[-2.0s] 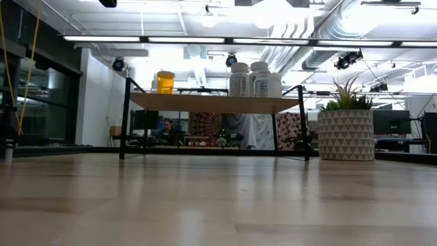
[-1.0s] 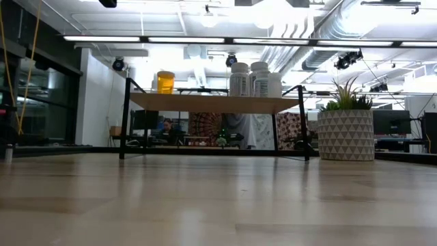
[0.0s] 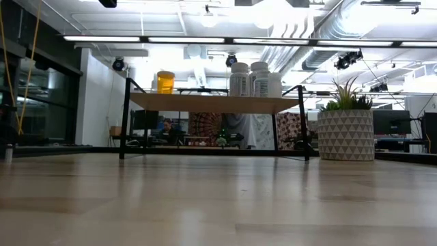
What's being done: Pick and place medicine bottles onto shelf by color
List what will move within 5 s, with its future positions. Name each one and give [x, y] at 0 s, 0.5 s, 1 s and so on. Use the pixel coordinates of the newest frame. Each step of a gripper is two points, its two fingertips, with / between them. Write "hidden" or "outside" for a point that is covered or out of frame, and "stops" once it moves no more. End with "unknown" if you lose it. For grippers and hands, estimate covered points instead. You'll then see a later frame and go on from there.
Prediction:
white medicine bottle with gray label: hidden hidden hidden hidden hidden [260, 40] [261, 55] [261, 70] [262, 83] [266, 94] [281, 129]
robot's right gripper: outside outside outside outside outside [265, 30]/[270, 40] [260, 47]/[268, 50] [260, 70]/[268, 72] [258, 80]/[267, 81] stops

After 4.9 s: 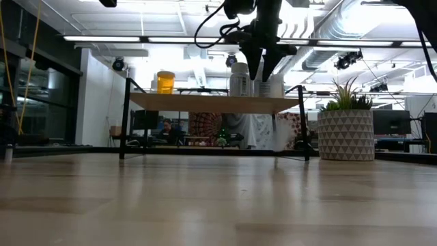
white medicine bottle with gray label: [281, 135] [272, 141] [268, 153] [271, 154] [274, 153] [273, 153] [273, 153] [274, 107] [272, 43] [255, 33] [238, 23]
robot's left gripper: outside outside outside outside outside outside outside outside outside [218, 26]/[215, 10] [235, 41]/[234, 27]
robot's right gripper: [254, 80]/[264, 82] [270, 62]/[277, 64] [297, 114]/[304, 116] [265, 138]/[276, 138] [271, 143]/[283, 142] [269, 153]/[280, 152] [270, 153]/[277, 153] [314, 118]/[319, 119] [282, 34]/[285, 41] [269, 26]/[270, 36] [253, 16]/[254, 27]

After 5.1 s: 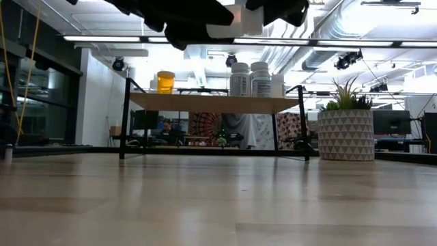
white medicine bottle with gray label: [234, 21] [216, 14] [197, 8] [179, 1] [179, 3] [185, 8] [204, 10] hidden hidden hidden hidden
robot's left gripper: [236, 38]/[235, 23] [237, 31]/[236, 22] [217, 49]/[217, 45] [184, 6]/outside [188, 11]/outside [189, 14]/[185, 2] [206, 17]/[206, 5] outside outside outside outside
robot's right gripper: [252, 15]/[253, 26] [251, 12]/[252, 26] [261, 19]/[263, 34] [322, 128]/[323, 129] outside/[219, 11] outside/[213, 22] outside/[210, 14] outside outside outside outside

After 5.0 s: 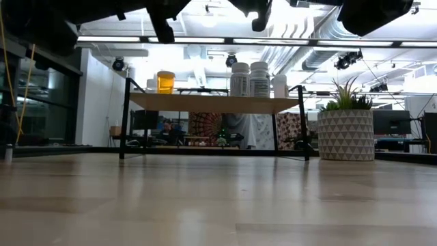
white medicine bottle with gray label: hidden hidden hidden [212, 9] [243, 49] [255, 71] [260, 81] stops
robot's left gripper: outside outside outside [202, 3]/outside [166, 5]/outside [167, 6]/outside [167, 7]/outside [165, 10]/outside stops
robot's right gripper: outside outside outside outside [243, 47]/[251, 49] [254, 69]/[263, 71] [255, 72]/[264, 73] [252, 75]/[262, 76] [252, 76]/[261, 77] [253, 75]/[262, 77] [256, 77]/[265, 78]

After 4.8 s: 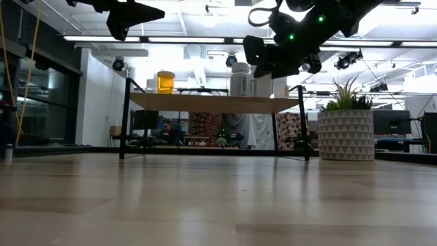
robot's right gripper: [255, 76]/[265, 77] [256, 77]/[265, 78] [254, 81]/[263, 83] [255, 82]/[264, 84] stops

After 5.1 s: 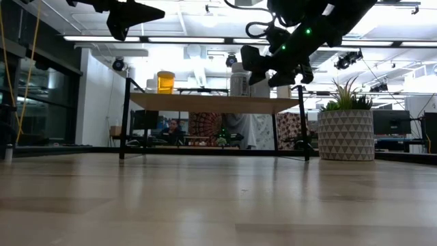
robot's left gripper: [165, 12]/outside [165, 12]/outside [165, 14]/outside outside [150, 2]/outside [146, 3]/outside [148, 7]/outside outside outside outside outside
robot's right gripper: [250, 83]/[264, 86] [243, 68]/[257, 71] [246, 39]/[258, 44] [268, 4]/[269, 23] outside/[267, 7] outside/[267, 12] stops

